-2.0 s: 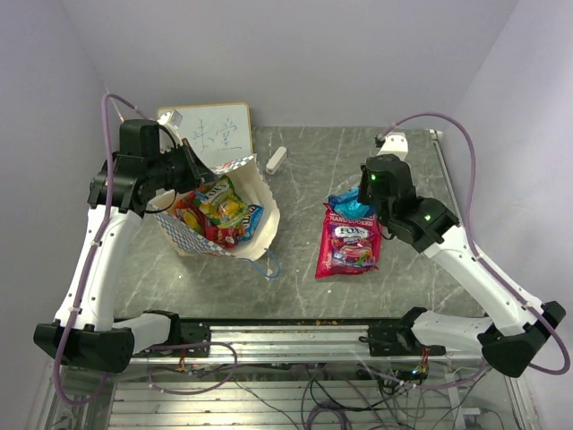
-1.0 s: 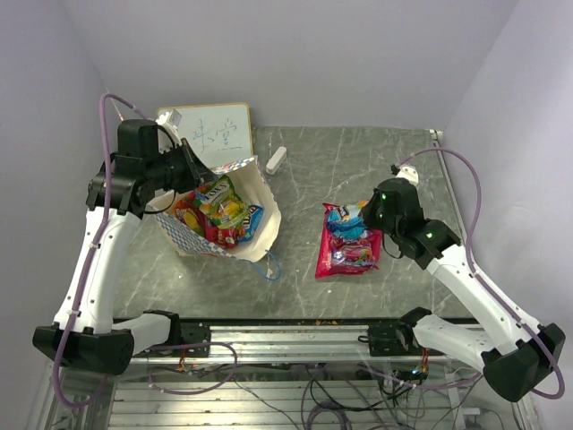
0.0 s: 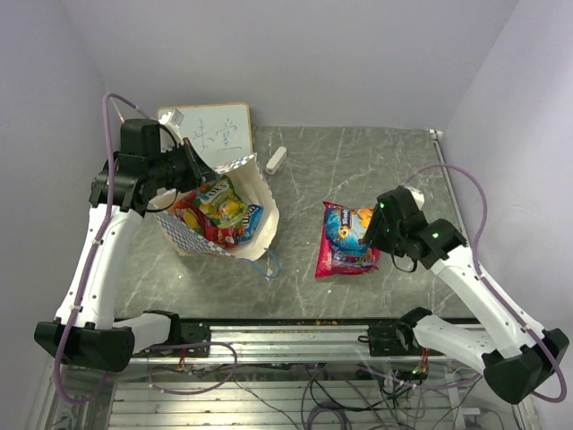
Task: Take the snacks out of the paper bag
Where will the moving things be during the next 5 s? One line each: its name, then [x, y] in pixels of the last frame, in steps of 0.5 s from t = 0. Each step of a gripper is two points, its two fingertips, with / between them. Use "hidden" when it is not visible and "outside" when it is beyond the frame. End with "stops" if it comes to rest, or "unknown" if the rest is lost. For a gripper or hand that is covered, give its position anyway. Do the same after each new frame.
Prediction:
checkered paper bag: [218, 210] [218, 210] [223, 217] [226, 224] [227, 226] [226, 231] [226, 231] [225, 229] stops
green and yellow candy bag: [222, 202] [222, 202] [224, 206] [226, 211] [227, 212] [225, 213] [223, 214] [223, 214] hidden [221, 211] [223, 209]
orange candy bag: [196, 211] [196, 211] [197, 215] [198, 220] stops
small blue candy packet: [250, 222] [250, 222] [251, 225] [252, 229] hidden hidden [248, 239] hidden hidden [248, 238] [248, 237]
robot's left gripper: [220, 177]/[220, 177] [220, 177]/[220, 177] [225, 190]/[225, 190] [228, 200]/[228, 200] [229, 201]/[229, 201] [227, 193]/[227, 193] [225, 197]/[225, 197] [225, 199]/[225, 199] [223, 200]/[223, 200] [222, 200]/[222, 200] [219, 193]/[219, 193]
robot's right gripper: [366, 238]/[383, 244] [351, 234]/[361, 237] [343, 243]/[367, 250] [296, 225]/[316, 215] [235, 260]/[249, 236] [218, 237]/[240, 214] [223, 227]/[244, 206] [212, 232]/[232, 208] [226, 223]/[236, 211] [228, 214]/[229, 212] [226, 219]/[227, 217]

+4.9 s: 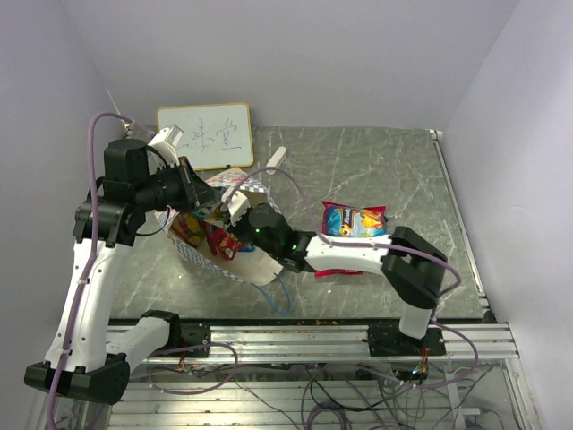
checkered paper bag: [224, 227] [218, 213] [217, 206] [217, 206] [218, 207] [221, 213] [224, 220] [226, 225] [228, 229] stops
green and yellow candy bag: [219, 209] [250, 211] [315, 198] [356, 210] hidden hidden [359, 229] stops
purple candy bag: [227, 236] [226, 230] [226, 225] [226, 225] [226, 225] [227, 227] [228, 229] [229, 231] [230, 233] stops
orange candy bag: [197, 223] [198, 215] [199, 211] [199, 211] [199, 211] [198, 214] [198, 218] [199, 223] [200, 226] stops
small blue candy packet: [248, 237] [247, 231] [248, 223] [248, 223] [249, 223] [250, 225] [250, 229] [251, 232] [252, 233] [253, 233] [248, 242]
robot's left gripper: [220, 194]/[220, 194] [219, 181]/[219, 181] [218, 179]/[218, 179] [217, 179]/[217, 179] [216, 180]/[216, 180] [216, 181]/[216, 181] [225, 184]/[225, 184] [233, 204]/[233, 204] [234, 211]/[234, 211] [232, 222]/[232, 222] [231, 216]/[231, 216]
robot's right gripper: [225, 219]/[227, 217] [248, 224]/[250, 222] [321, 205]/[324, 204] [361, 214]/[364, 214] [357, 226]/[360, 226] [342, 236]/[359, 234] [327, 224]/[359, 219] [262, 254]/[277, 228] [235, 268]/[243, 247] [233, 253]/[238, 233] [229, 231]/[233, 211]

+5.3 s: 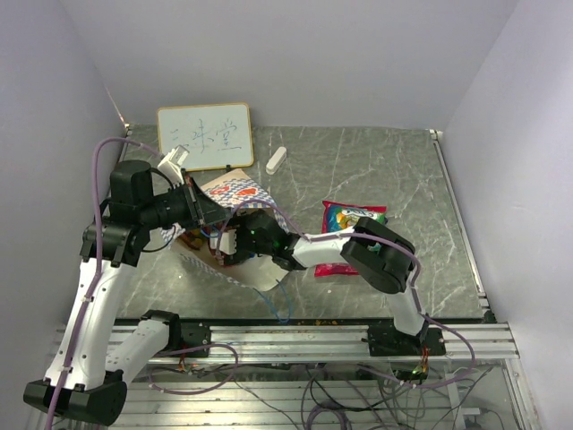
checkered paper bag: [228, 230] [226, 227] [223, 221] [222, 222] [220, 225] [219, 227] [219, 228] [219, 228] [218, 226] [217, 222] [215, 217]
purple candy bag: [229, 237] [226, 237] [222, 234] [222, 232] [219, 229] [218, 230] [219, 234] [219, 236] [227, 238] [251, 232] [296, 200]
small blue candy packet: [244, 249] hidden hidden hidden [235, 253] [237, 254] [240, 256] [242, 255] [238, 251] [230, 244] [229, 241]
small red snack packet: [222, 257] [217, 256] [214, 251] [214, 250] [213, 253] [213, 254] [214, 255] [214, 255] [212, 252] [210, 249] [210, 247]
robot's left gripper: [231, 213]/[231, 213] [231, 215]/[231, 215] [228, 217]/[228, 217] [222, 214]/[222, 214] [217, 201]/[217, 201] [217, 201]/[217, 201] [218, 202]/[218, 202] [218, 202]/[218, 202] [218, 198]/[218, 198] [218, 188]/[218, 188] [219, 188]/[219, 188]
robot's right gripper: [226, 246]/[226, 223] [222, 247]/[223, 219] [219, 225]/[221, 216] [220, 216]/[220, 215] [215, 231]/[215, 229] [219, 246]/[220, 237] [217, 252]/[216, 233] [214, 242]/[214, 237] [218, 241]/[218, 240] [232, 234]/[232, 233] [293, 176]/[294, 175]

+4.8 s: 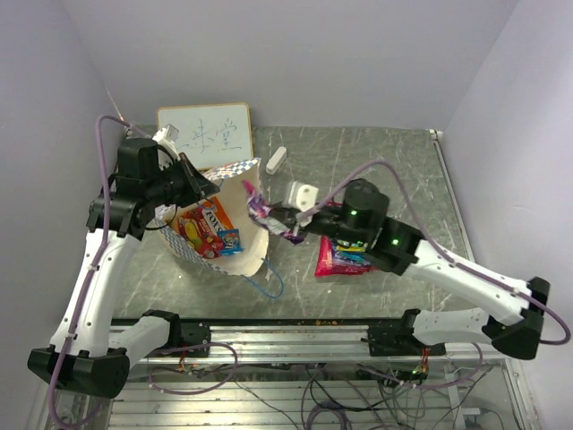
checkered paper bag: [216, 219] [215, 215] [215, 217] [216, 219] [216, 220] [217, 224] [217, 224] [216, 228] stops
purple candy bag: [271, 216] [336, 172] [345, 175] [351, 176] stops
robot's left gripper: [218, 188]/[218, 188] [218, 184]/[218, 184] [221, 184]/[221, 184] [224, 184]/[224, 184] [229, 187]/[229, 187] [230, 189]/[230, 189] [231, 190]/[231, 190] [233, 189]/[233, 189] [232, 190]/[232, 190] [227, 190]/[227, 190] [224, 194]/[224, 194]
robot's right gripper: [261, 209]/[261, 207] [320, 150]/[321, 149] [355, 152]/[356, 151] [325, 151]/[345, 143] [266, 201]/[281, 179] [227, 258]/[230, 238] [200, 234]/[210, 217] [197, 238]/[215, 215] [199, 227]/[209, 216] [206, 218]/[206, 218] [211, 217]/[211, 216]

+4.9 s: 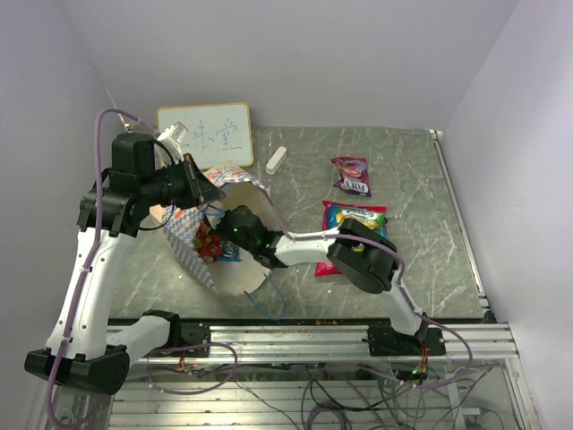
checkered paper bag: [219, 229] [219, 228] [218, 227] [217, 225] [216, 222] [215, 218] [223, 220] [228, 223] [231, 223] stops
orange candy bag: [210, 228] [210, 228] [208, 228] [209, 226] [210, 222] [212, 220] [213, 218] [215, 217] [217, 218] [223, 218] [225, 218]
small red snack packet: [209, 250] [210, 251] [210, 252] [211, 250] [214, 247] [213, 243] [215, 243] [219, 245] [217, 244] [216, 243] [222, 245]
robot's right gripper: [210, 218]/[211, 217] [209, 227]/[214, 219] [195, 234]/[216, 211] [202, 235]/[227, 218] [205, 233]/[228, 219] [211, 222]/[213, 220] [227, 216]/[227, 216] [215, 228]/[222, 220] [186, 229]/[202, 205] [196, 216]/[203, 206] [205, 213]/[206, 212]

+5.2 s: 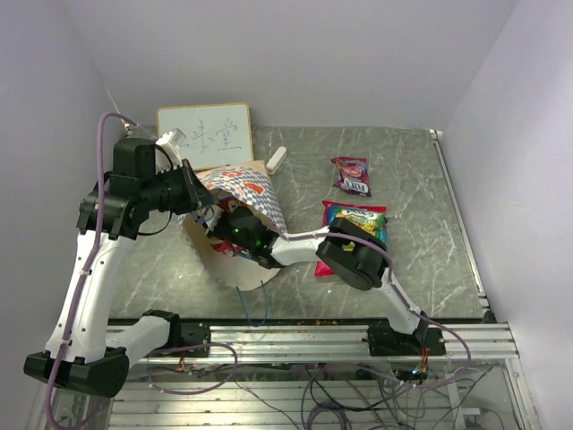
checkered paper bag: [234, 225] [232, 222] [228, 217] [227, 213] [227, 206] [228, 205] [229, 209] [229, 214] stops
orange candy bag: [224, 219] [209, 229] [206, 217] [222, 214] [269, 190] [335, 154] [351, 165] [355, 173] stops
small blue candy packet: [242, 246] [246, 245] [236, 230] hidden [237, 214] stops
small red snack packet: [225, 247] [229, 251] [221, 233] [216, 229] [218, 222] stops
robot's left gripper: [217, 199]/[217, 199] [218, 192]/[218, 192] [215, 184]/[215, 184] [214, 177]/[214, 177] [214, 173]/[214, 173] [214, 174]/[214, 174] [214, 176]/[214, 176] [222, 176]/[222, 176] [224, 180]/[224, 180] [225, 183]/[225, 183] [228, 188]/[228, 188]
robot's right gripper: [204, 216]/[204, 215] [199, 227]/[199, 226] [198, 212]/[198, 211] [215, 209]/[215, 207] [261, 181]/[261, 180] [325, 134]/[326, 133] [343, 145]/[343, 145] [336, 162]/[337, 162] [330, 169]/[331, 169] [325, 140]/[339, 130] [276, 192]/[290, 175]

